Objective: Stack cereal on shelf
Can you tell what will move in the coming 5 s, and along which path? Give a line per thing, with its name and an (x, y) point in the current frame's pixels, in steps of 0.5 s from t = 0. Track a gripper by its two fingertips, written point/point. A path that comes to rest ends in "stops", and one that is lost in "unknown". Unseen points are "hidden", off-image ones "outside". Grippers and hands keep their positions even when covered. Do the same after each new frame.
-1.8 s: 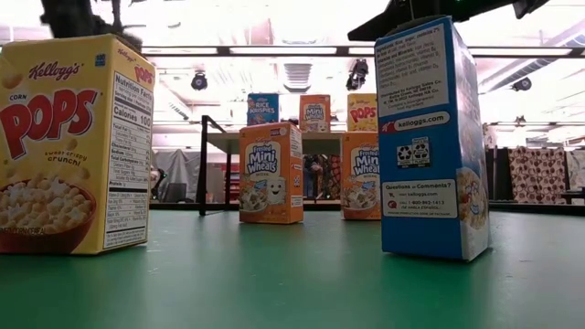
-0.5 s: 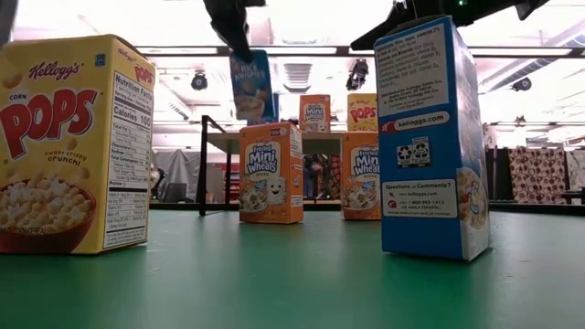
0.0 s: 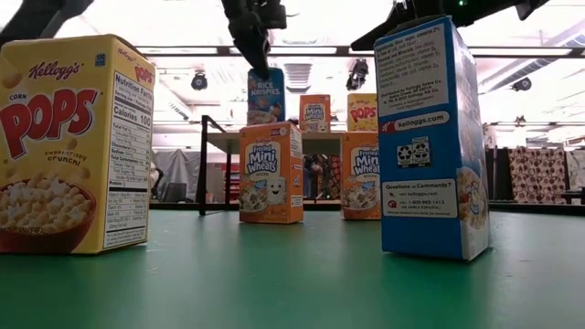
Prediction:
robot's left gripper: (266, 81)/(265, 80) (266, 91)/(265, 90) (268, 91)/(266, 89) (269, 90)/(267, 88) (267, 90)/(266, 89) (257, 78)/(254, 76) (251, 49)/(248, 39) (224, 92)/(222, 87) (207, 97)/(208, 96) (195, 78)/(196, 77) (195, 74)/(197, 74)
robot's right gripper: (351, 47)/(351, 47) (351, 47)/(351, 47) (351, 47)/(351, 47) (350, 47)/(350, 47) (350, 46)/(350, 46) (350, 47)/(350, 47) (347, 40)/(347, 40) (343, 56)/(343, 56) (307, 64)/(307, 65) (291, 89)/(291, 89) (289, 91)/(289, 91)

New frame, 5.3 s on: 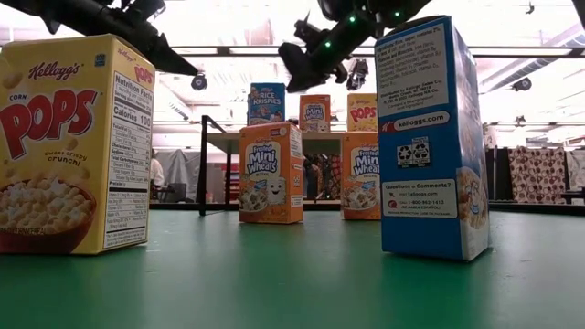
robot's left gripper: (196, 74)/(197, 73) (196, 73)/(197, 73) (196, 73)/(197, 73) (196, 73)/(197, 73) (197, 73)/(198, 73) (197, 73)/(198, 73) (197, 73)/(198, 73) (197, 73)/(198, 73) (197, 73)/(198, 73) (212, 79)/(216, 79) (236, 92)/(236, 93)
robot's right gripper: (287, 91)/(288, 91) (282, 89)/(282, 89) (281, 85)/(281, 85) (291, 77)/(291, 77) (270, 98)/(271, 98) (277, 101)/(277, 101) (289, 105)/(289, 105) (282, 97)/(282, 97) (279, 99)/(280, 99) (287, 82)/(287, 82) (308, 76)/(309, 76)

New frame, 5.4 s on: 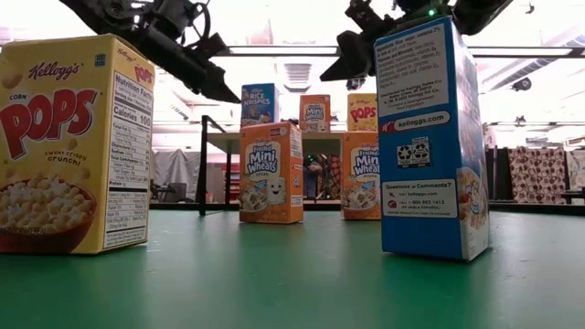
robot's left gripper: (239, 102)/(239, 102) (237, 103)/(237, 103) (238, 105)/(238, 105) (236, 105)/(236, 105) (241, 107)/(241, 107) (238, 109)/(238, 109) (243, 89)/(243, 89) (238, 98)/(238, 98) (239, 97)/(239, 97) (245, 87)/(245, 87) (252, 101)/(252, 101)
robot's right gripper: (320, 79)/(320, 79) (316, 80)/(316, 80) (314, 83)/(314, 83) (314, 83)/(314, 83) (314, 83)/(314, 83) (314, 83)/(314, 83) (302, 78)/(303, 78) (274, 100)/(274, 100) (276, 114)/(276, 114) (277, 118)/(277, 118) (278, 121)/(279, 121)

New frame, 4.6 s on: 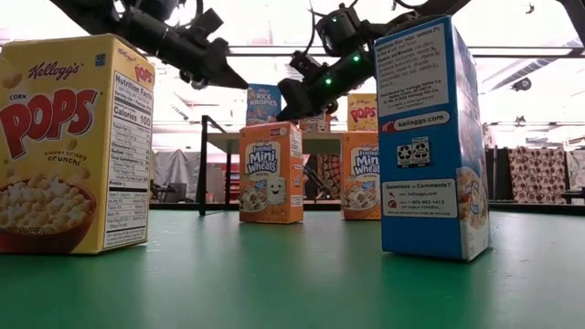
robot's left gripper: (246, 87)/(246, 87) (255, 104)/(255, 104) (251, 113)/(251, 113) (252, 114)/(252, 114) (252, 114)/(252, 114) (252, 114)/(252, 114) (252, 114)/(252, 114) (251, 115)/(251, 115) (249, 115)/(249, 115) (259, 101)/(259, 101) (257, 80)/(257, 80)
robot's right gripper: (278, 120)/(278, 120) (279, 122)/(279, 122) (280, 124)/(280, 124) (279, 123)/(279, 123) (278, 121)/(278, 121) (272, 112)/(273, 112) (275, 112)/(275, 112) (274, 119)/(275, 119) (267, 110)/(267, 110) (265, 105)/(265, 105) (262, 110)/(263, 110)

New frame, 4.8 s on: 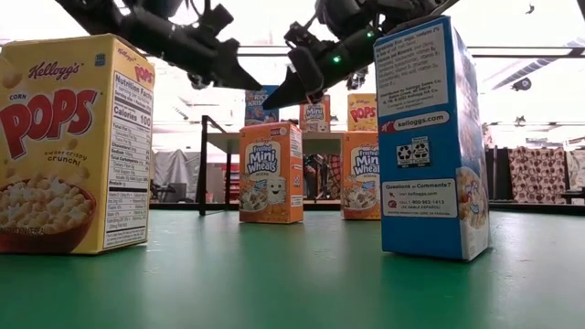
orange Mini Wheats box: (271, 173) (271, 173) (271, 173) (271, 173) (271, 173) (271, 173) (271, 173) (276, 154) (294, 103) (311, 80) (314, 102)
robot's left gripper: (259, 88)/(259, 88) (248, 76)/(248, 76) (230, 99)/(230, 99) stops
robot's right gripper: (263, 106)/(263, 106) (263, 115)/(263, 115) (260, 111)/(260, 111) (297, 116)/(297, 116) (287, 99)/(287, 101) (268, 113)/(279, 122) (268, 138)/(277, 140) (270, 130)/(276, 132) (304, 57)/(307, 63) (311, 54)/(313, 57) (315, 89)/(317, 90)

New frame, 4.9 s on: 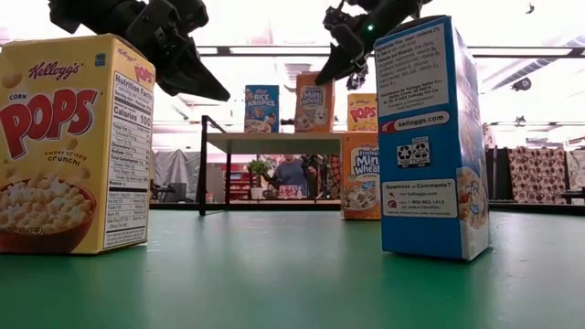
robot's right gripper: (315, 86)/(318, 88) (312, 88)/(314, 90) (312, 90)/(316, 93) (309, 64)/(314, 69) (301, 35)/(303, 38) (311, 97)/(311, 97) (318, 113)/(318, 113) (313, 112)/(313, 112) (312, 110)/(312, 109) (310, 108)/(311, 108) (305, 50)/(306, 50)

